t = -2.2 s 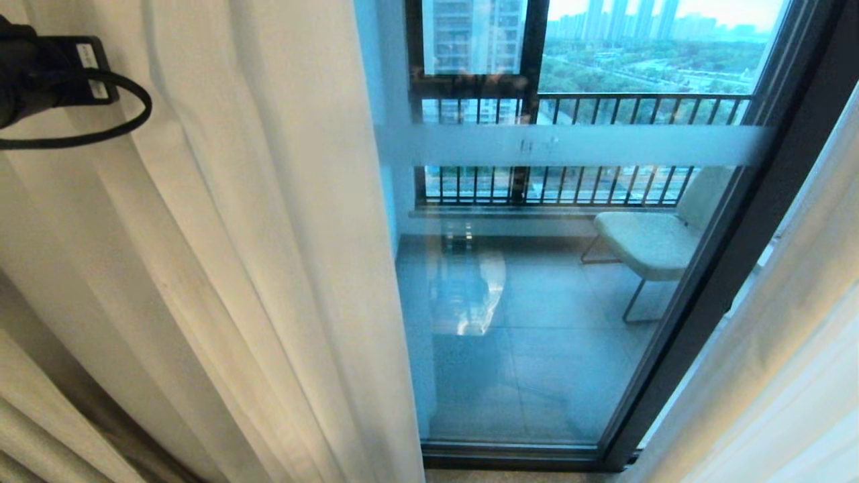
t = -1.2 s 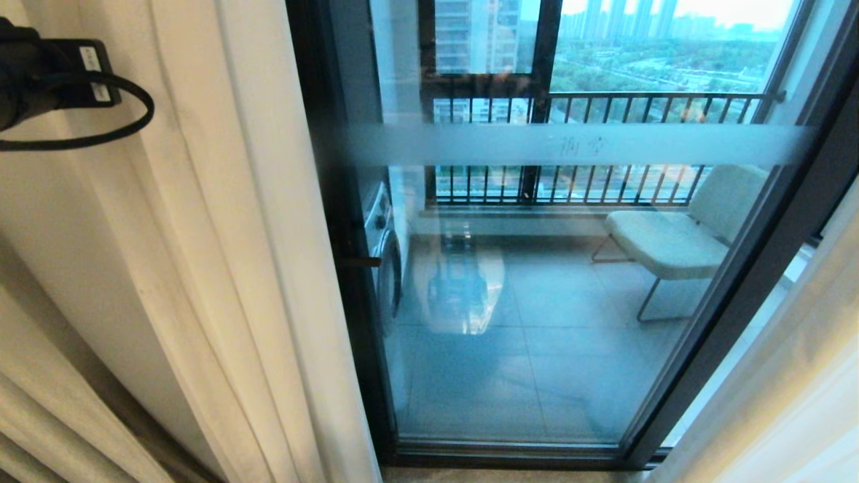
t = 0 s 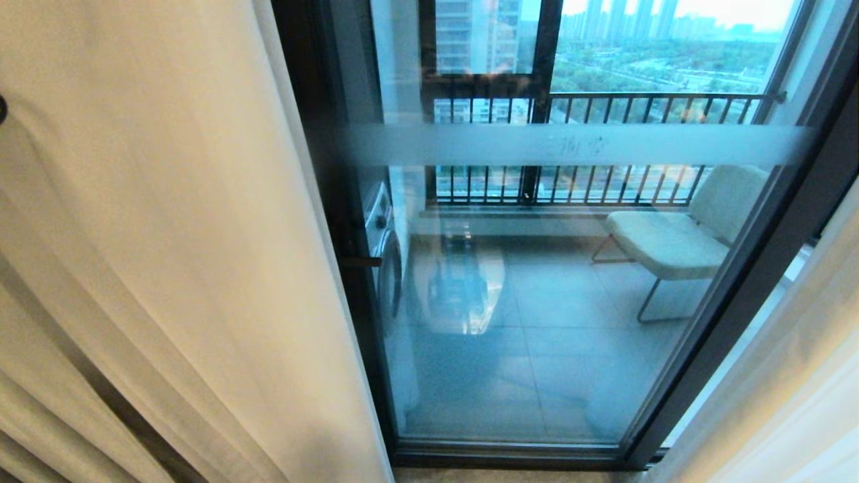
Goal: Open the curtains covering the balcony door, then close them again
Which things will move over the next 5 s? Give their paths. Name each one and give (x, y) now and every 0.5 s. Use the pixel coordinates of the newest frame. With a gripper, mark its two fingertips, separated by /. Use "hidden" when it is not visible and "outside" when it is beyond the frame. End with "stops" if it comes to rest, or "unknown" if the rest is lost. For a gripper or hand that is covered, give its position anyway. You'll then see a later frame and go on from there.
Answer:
white sheer curtain: (174, 241) (149, 254) (102, 295) (88, 305) (93, 301) (97, 299) (100, 294) (102, 290) (102, 287) stops

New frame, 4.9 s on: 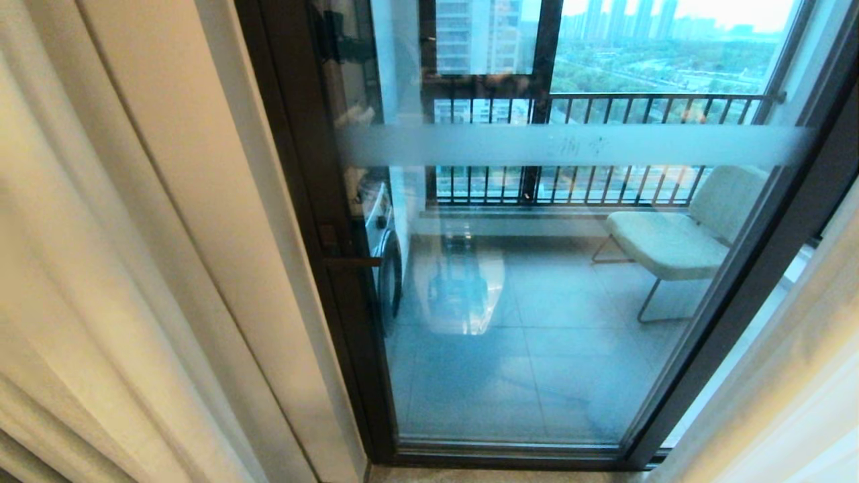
robot's left gripper: outside outside outside outside outside outside (77, 482)/outside outside stops

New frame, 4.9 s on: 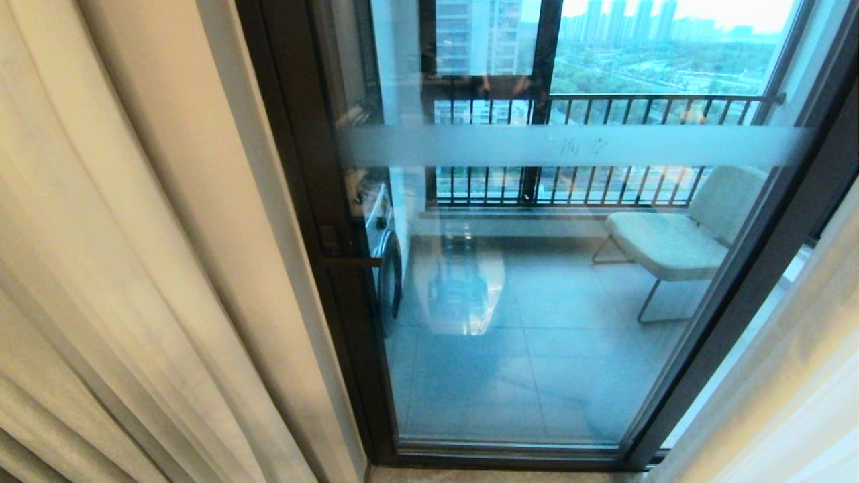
white sheer curtain: (110, 275) (110, 275) (110, 275) (109, 276) (97, 295) (83, 326) (72, 352) (64, 374) (58, 387) (55, 396) (55, 396)
white sheer curtain: (797, 389) (797, 389) (797, 389) (796, 387) (784, 357) (766, 314) (749, 287) (726, 270) (709, 259) (698, 252) (698, 252)

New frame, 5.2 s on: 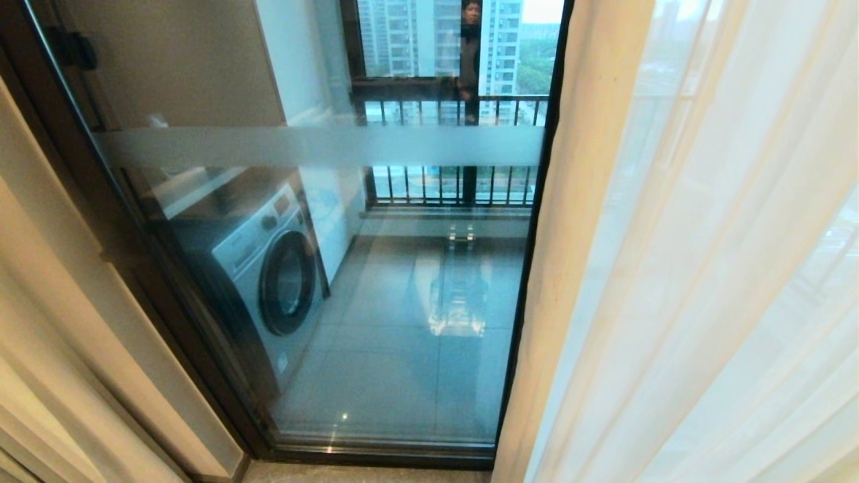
robot's right gripper: outside outside outside outside (854, 191)/(857, 179) (716, 172)/(731, 137) (620, 162)/(659, 131) (580, 124)/(632, 105) (577, 80)/(633, 76) (579, 34)/(635, 42) (571, 39)/(631, 44)

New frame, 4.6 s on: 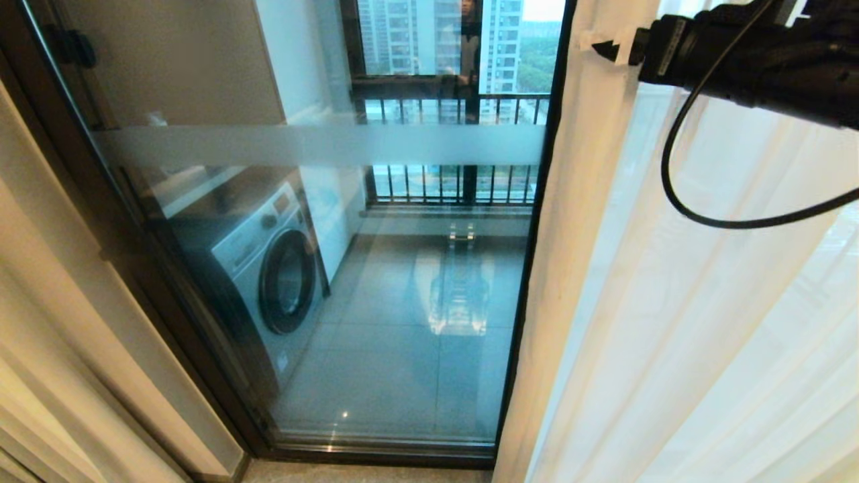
white sheer curtain: (698, 252) (698, 252) (698, 252) (699, 253) (700, 253) (713, 260) (726, 266) (740, 272) (751, 274) stops
robot's right gripper: (579, 25)/(634, 34) (568, 46)/(628, 49) (563, 63)/(625, 63) (571, 71)/(612, 70) (610, 47)/(612, 47) (643, 22)/(645, 22) (701, 27)/(704, 27) (776, 26)/(780, 26) (790, 40)/(793, 40) (811, 52)/(814, 52) (814, 61)/(817, 62)

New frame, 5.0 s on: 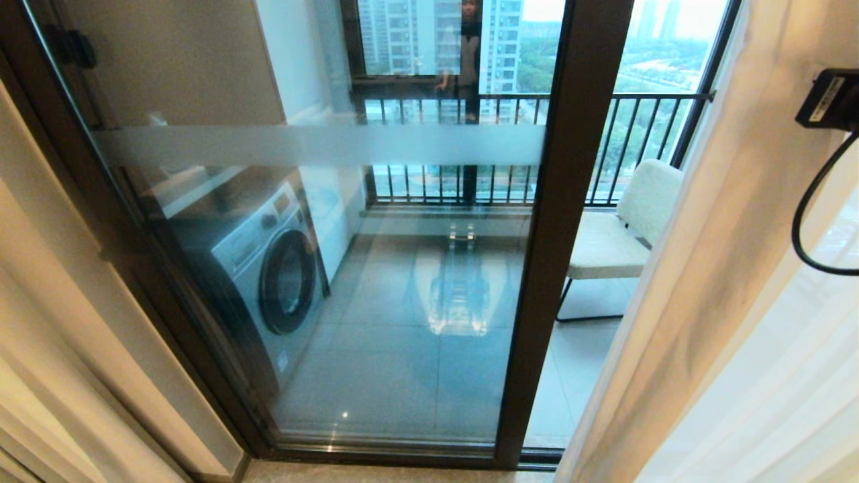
white sheer curtain: (55, 396) (52, 401) (47, 416) (41, 429) (36, 439) (31, 447) (26, 453) (21, 460) (15, 468) (11, 472) (7, 475)
white sheer curtain: (753, 276) (749, 276) (742, 275) (738, 271) (736, 268) (730, 266) (726, 265) (724, 262) (716, 250) (708, 245) (700, 243)
robot's right gripper: (814, 61)/(817, 62) (809, 70)/(813, 70) (809, 73)/(812, 73) (810, 79)/(813, 79) (809, 80)/(812, 80) (808, 81)/(811, 81) (806, 83)/(809, 83) stops

